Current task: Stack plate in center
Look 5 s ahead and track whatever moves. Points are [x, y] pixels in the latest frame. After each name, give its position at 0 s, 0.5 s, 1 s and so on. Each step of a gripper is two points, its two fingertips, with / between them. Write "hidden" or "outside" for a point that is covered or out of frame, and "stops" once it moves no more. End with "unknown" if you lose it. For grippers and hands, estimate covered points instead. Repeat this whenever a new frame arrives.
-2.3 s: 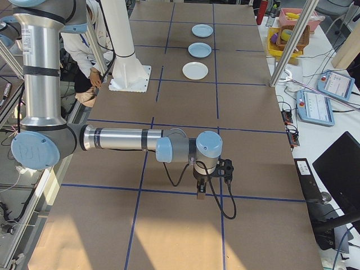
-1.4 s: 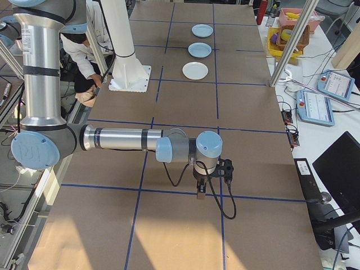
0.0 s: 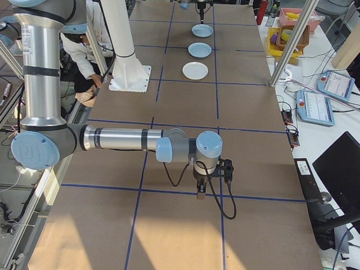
light blue plate: [202, 30] [202, 30] [202, 30] [203, 30] [206, 31] [209, 31] [208, 35] [204, 41] [201, 47] stops
left gripper: [202, 24]/[202, 22] [202, 25]/[202, 23] [202, 26]/[202, 24] [203, 27]/[203, 25] [205, 27]/[204, 25] [206, 27]/[206, 25] [206, 29]/[205, 27] [203, 33]/[202, 31] [201, 37]/[199, 35] [198, 44]/[196, 42] [196, 53]/[193, 52]

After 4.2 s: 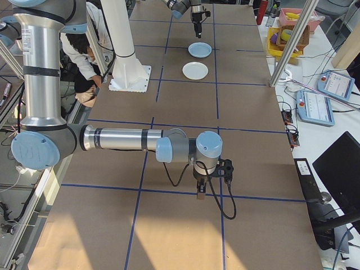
white plate: [195, 70] [195, 70] [195, 70] [195, 70] [195, 70] [195, 70] [194, 66] [194, 61] [195, 54] [197, 48] [198, 44]
left gripper: [200, 38]/[197, 37] [197, 48]/[195, 46] [195, 57]/[192, 55] [193, 61]/[190, 60] [191, 65]/[188, 63] [190, 65]/[189, 63] [190, 60]/[189, 59] [191, 55]/[190, 53] [193, 48]/[192, 46] [196, 41]/[195, 40] [198, 37]/[198, 35]

